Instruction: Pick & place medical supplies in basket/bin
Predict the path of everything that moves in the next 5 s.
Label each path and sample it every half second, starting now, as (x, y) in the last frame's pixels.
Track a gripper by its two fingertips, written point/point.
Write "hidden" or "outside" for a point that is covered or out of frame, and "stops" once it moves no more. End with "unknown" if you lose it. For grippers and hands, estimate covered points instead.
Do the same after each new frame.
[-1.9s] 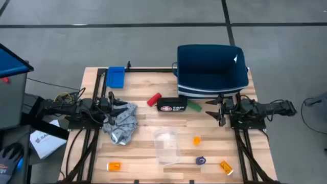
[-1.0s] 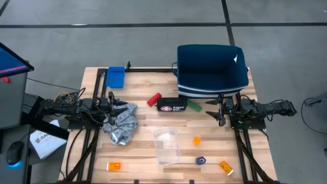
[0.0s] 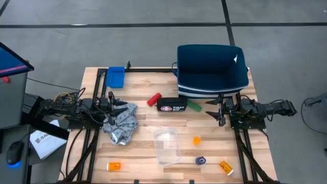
grey patterned cloth: (120, 122) (120, 122) (120, 122) (120, 122) (120, 122) (120, 122) (120, 122) (120, 122) (122, 121) (130, 120) (139, 118)
robot's left gripper: (128, 104)/(128, 108) (124, 97)/(123, 100) (121, 95)/(119, 97) (114, 87)/(111, 89) (116, 78)/(115, 84) (124, 72)/(128, 82) (122, 80)/(126, 91) (119, 94)/(121, 105) (112, 105)/(112, 115) (116, 113)/(117, 122) (125, 120)/(125, 121)
robot's right gripper: (205, 111)/(205, 103) (205, 111)/(205, 103) (205, 111)/(205, 102) (208, 105)/(207, 99) (217, 94)/(212, 94) (220, 95)/(213, 94) (222, 106)/(214, 108) (243, 111)/(228, 111) (259, 107)/(240, 101) (252, 107)/(235, 101) (250, 104)/(234, 98)

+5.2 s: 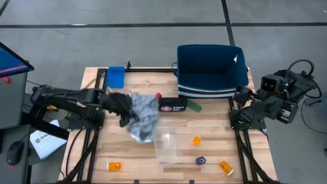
grey patterned cloth: (142, 117) (176, 83) (201, 63) (202, 68) (203, 73) (203, 77) stops
robot's left gripper: (137, 114)/(137, 114) (169, 82)/(169, 83) (194, 66)/(195, 67) (194, 65)/(195, 68) (189, 47)/(193, 56) (151, 69)/(153, 80) (139, 97)/(142, 104) (143, 99)/(148, 106) (146, 101)/(151, 108) (147, 99)/(152, 106) (149, 101)/(150, 103)
robot's right gripper: (250, 104)/(234, 97) (255, 99)/(238, 92) (255, 99)/(240, 89) (253, 99)/(239, 89) (252, 101)/(237, 90) (250, 103)/(236, 92) (248, 106)/(234, 95) (250, 104)/(235, 94) (249, 105)/(234, 95) (248, 105)/(234, 95) (246, 105)/(232, 95)

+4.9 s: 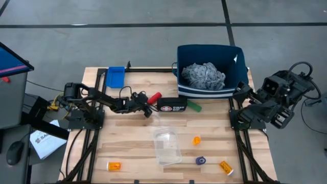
red bandage roll: (154, 99) (147, 96) (142, 126) (160, 138) (168, 137) (167, 138) (167, 141) (168, 144) (167, 142) stops
robot's left gripper: (149, 101)/(151, 104) (142, 100)/(143, 101) (136, 127)/(136, 128) (155, 138)/(155, 140) (162, 140)/(162, 141) (159, 139)/(160, 141) (159, 139)/(160, 141) (158, 136)/(161, 143) (160, 136)/(162, 144) (145, 101)/(147, 110) (132, 87)/(136, 96)
robot's right gripper: (247, 106)/(233, 96) (245, 105)/(232, 95) (246, 104)/(232, 94) (245, 100)/(232, 92) (255, 108)/(239, 100) (255, 112)/(239, 103) (255, 112)/(239, 103) (255, 112)/(239, 103) (248, 115)/(235, 106) (221, 154)/(220, 147) (205, 167)/(209, 159)

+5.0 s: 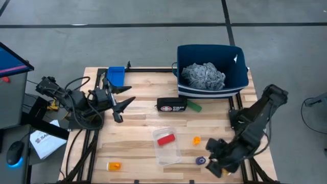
dark blue bandage roll: (201, 160) hidden (201, 160) (201, 160) (201, 161) (201, 161) (201, 162) (196, 150) (181, 146) (170, 151) (166, 152)
robot's right gripper: (205, 167)/(209, 159) (199, 160)/(206, 155) (205, 159)/(211, 155) (201, 160)/(206, 155) (199, 164)/(206, 155) (199, 164)/(205, 155) (201, 162)/(204, 157) (201, 156)/(203, 153) (179, 139)/(181, 138) (175, 150)/(176, 149) (171, 152)/(172, 152)

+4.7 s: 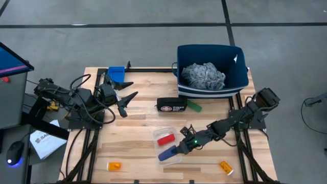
dark blue bandage roll: (168, 153) (165, 151) (163, 149) (161, 147) stops
robot's right gripper: (172, 152)/(173, 151) (170, 151)/(171, 150) (169, 150)/(172, 149) (169, 140)/(172, 139) (191, 120)/(195, 116) (199, 114)/(203, 108) (199, 113)/(205, 108) (200, 111)/(205, 107) (198, 110)/(203, 106) (197, 111)/(201, 106) (195, 112)/(197, 109)

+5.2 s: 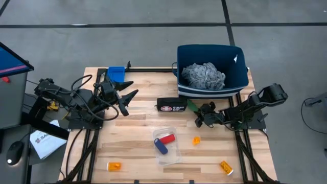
green bandage roll: (192, 106) (196, 112) (202, 118) (190, 137) (179, 150) (173, 152) (171, 153) stops
robot's left gripper: (134, 82)/(138, 89) (134, 82)/(138, 90) (134, 82)/(138, 90) (135, 83)/(140, 90) (142, 89)/(146, 97) stops
robot's right gripper: (194, 112)/(196, 110) (200, 117)/(201, 116) (206, 123)/(207, 122) (204, 149)/(204, 148) (185, 152)/(186, 151) (180, 155)/(180, 153) (179, 156)/(178, 150) (172, 144)/(173, 138) (172, 127)/(173, 127) (177, 117)/(177, 117) (178, 113)/(178, 113)

